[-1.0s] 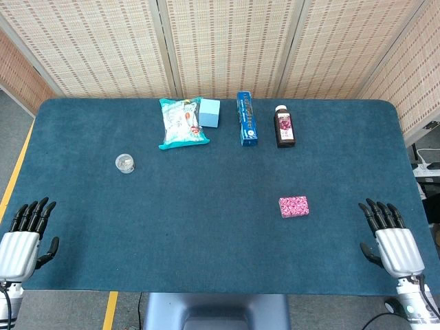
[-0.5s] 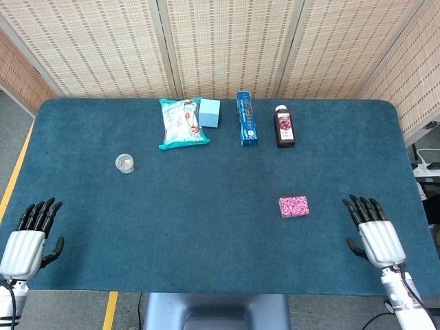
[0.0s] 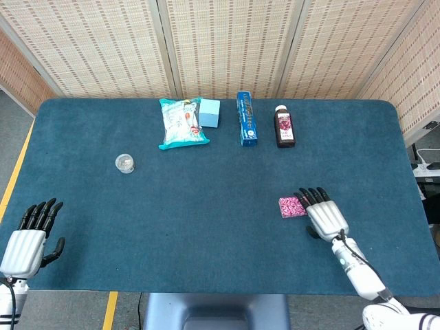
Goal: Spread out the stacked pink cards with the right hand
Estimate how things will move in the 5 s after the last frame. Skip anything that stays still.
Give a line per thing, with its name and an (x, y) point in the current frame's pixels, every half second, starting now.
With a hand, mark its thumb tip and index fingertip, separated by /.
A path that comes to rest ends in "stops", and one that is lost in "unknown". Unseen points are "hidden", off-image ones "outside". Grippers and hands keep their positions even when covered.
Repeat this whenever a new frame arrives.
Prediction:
pink patterned cards: (294, 206) (294, 206) (294, 206) (294, 206) (294, 205) (292, 203) (260, 213) (248, 218) stops
left robot hand: (63, 239)/(63, 203) (64, 239)/(64, 203) (65, 239)/(66, 203) (67, 240)/(70, 205) (68, 240)/(70, 205) (68, 240)/(70, 205) (67, 240)/(68, 205) (66, 240)/(68, 205) (68, 240)/(70, 205) stops
right robot hand: (308, 227)/(295, 193) (298, 220)/(288, 191) (295, 219)/(286, 192) (295, 217)/(288, 192) (296, 217)/(289, 191) (294, 215)/(287, 189) (263, 224)/(253, 200) (253, 229)/(238, 200) (280, 222)/(264, 192) (297, 219)/(281, 190) (299, 218)/(286, 192)

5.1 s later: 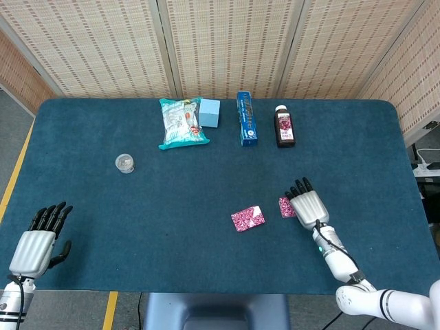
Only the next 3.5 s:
pink patterned cards: (294, 207) (294, 207) (294, 208) (294, 208) (289, 214) (280, 234) (279, 247) (281, 246)
right robot hand: (298, 218)/(286, 192) (296, 219)/(283, 195) (296, 219)/(286, 196) (296, 218)/(285, 195) (292, 225)/(279, 202) (284, 245)/(269, 223) (283, 258)/(265, 236) (286, 258)/(265, 231)

